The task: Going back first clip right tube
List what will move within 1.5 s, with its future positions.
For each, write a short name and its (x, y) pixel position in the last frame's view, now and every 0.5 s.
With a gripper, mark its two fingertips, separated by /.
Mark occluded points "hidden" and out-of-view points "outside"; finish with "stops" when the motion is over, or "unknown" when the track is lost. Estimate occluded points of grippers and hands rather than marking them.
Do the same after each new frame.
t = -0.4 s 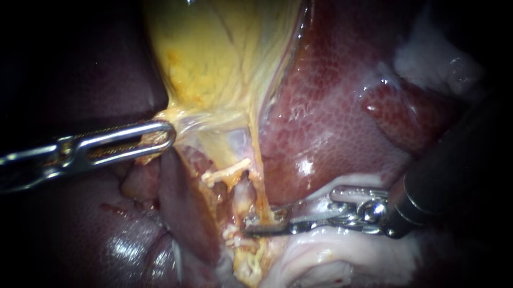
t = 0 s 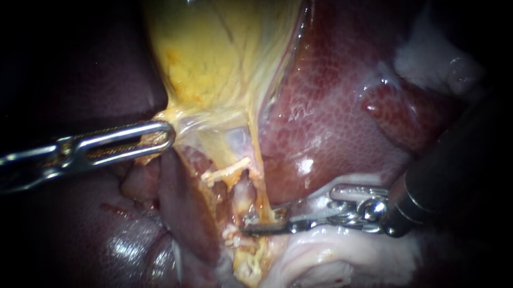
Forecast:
left gripper: (174, 135)/(170, 130) (173, 136)/(169, 130) (172, 136)/(168, 130) (194, 142)/(190, 136)
right gripper: (245, 218)/(242, 230) (255, 199)/(253, 234) (299, 152)/(300, 198) (317, 138)/(319, 187)

